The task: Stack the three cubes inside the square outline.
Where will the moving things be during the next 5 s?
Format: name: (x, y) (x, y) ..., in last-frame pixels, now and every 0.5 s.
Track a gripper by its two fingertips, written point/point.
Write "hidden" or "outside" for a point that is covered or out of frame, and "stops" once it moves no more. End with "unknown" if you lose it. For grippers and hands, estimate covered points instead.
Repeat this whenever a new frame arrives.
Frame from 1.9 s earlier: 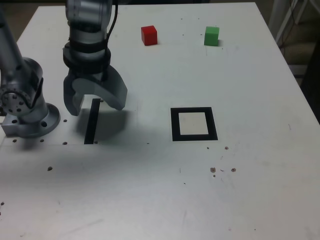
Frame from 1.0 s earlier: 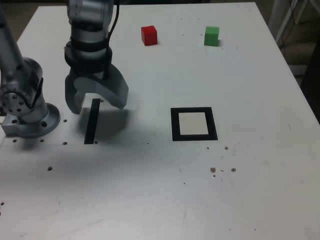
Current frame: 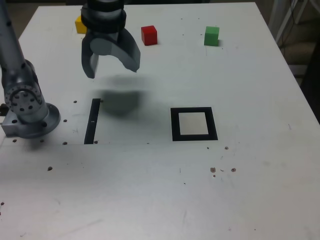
red cube: (149, 35) (149, 35) (149, 35) (149, 35) (149, 35) (149, 35) (149, 36) (147, 36) (145, 36) (147, 37) (150, 46)
gripper: (136, 79)/(96, 72) (144, 64)/(106, 57) (151, 51)/(115, 45) (156, 41)/(122, 36) (161, 36)/(129, 31) (164, 36)/(134, 32) (160, 42)/(134, 38) (149, 40)/(137, 38) (147, 40)/(137, 39) (151, 41)/(141, 39) (156, 52)/(144, 50)

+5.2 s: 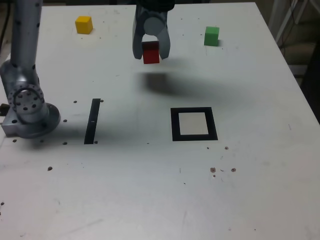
red cube: (151, 53) (157, 67) (169, 81) (177, 95) (186, 110) (190, 116) stops
gripper: (156, 58)/(144, 56) (163, 73)/(150, 71) (175, 87)/(161, 85) (190, 105)/(175, 103) (194, 120)/(180, 117) (199, 125)/(181, 121) (218, 129)/(177, 120) (211, 105)/(167, 98) (187, 73)/(146, 67) (166, 50)/(128, 45) (147, 36)/(111, 32)

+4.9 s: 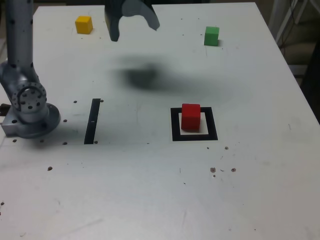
gripper: (151, 38)/(115, 34) (136, 29)/(101, 24) (121, 27)/(88, 20) (112, 21)/(79, 14) (98, 16)/(65, 5) (99, 23)/(67, 12) (98, 26)/(67, 16) (96, 29)/(69, 20) (91, 34)/(70, 27) (84, 31)/(74, 28) (87, 31)/(78, 28)

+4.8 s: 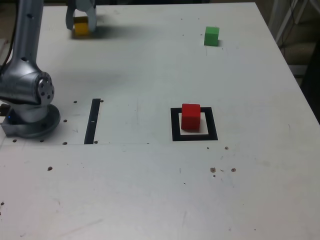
yellow cube: (82, 26) (94, 28) (113, 32) (128, 42) (142, 52) (154, 55) (168, 71) (179, 84) (186, 95) (191, 102) (194, 104)
gripper: (84, 30)/(75, 27) (98, 33)/(89, 30) (119, 38)/(109, 35) (135, 52)/(125, 49) (143, 61)/(132, 56) (159, 64)/(147, 59) (172, 80)/(161, 75) (181, 95)/(169, 90) (188, 104)/(177, 100) (195, 113)/(179, 107) (219, 123)/(178, 105)

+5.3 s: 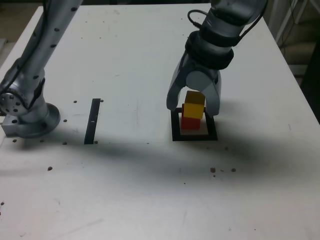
green cube: hidden hidden (211, 37) (211, 37) (211, 37) (211, 37) (211, 37) (211, 37) (211, 37) (209, 36) (205, 34)
gripper: (216, 121)/(175, 103) (218, 91)/(175, 77) (216, 64)/(176, 52) (222, 49)/(184, 39) (227, 41)/(192, 31) (234, 37)/(201, 29) (232, 39)/(200, 32) (229, 44)/(201, 37) (215, 40)/(204, 38) (213, 40)/(205, 38) (210, 39)/(202, 37)

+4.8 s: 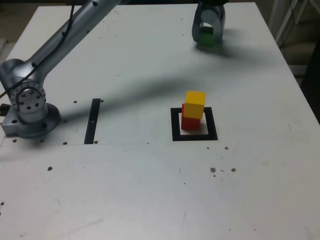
green cube: (206, 36) (202, 31) (197, 32) (192, 44) (188, 55) (184, 70) (191, 79) (196, 85) (194, 88) stops
gripper: (213, 40)/(205, 38) (209, 34)/(200, 33) (203, 37)/(193, 35) (194, 46)/(184, 44) (193, 61)/(182, 59) (191, 77)/(179, 74) (198, 86)/(186, 83) (203, 92)/(191, 89) (202, 95)/(188, 92) (226, 104)/(179, 92) (224, 91)/(176, 82)

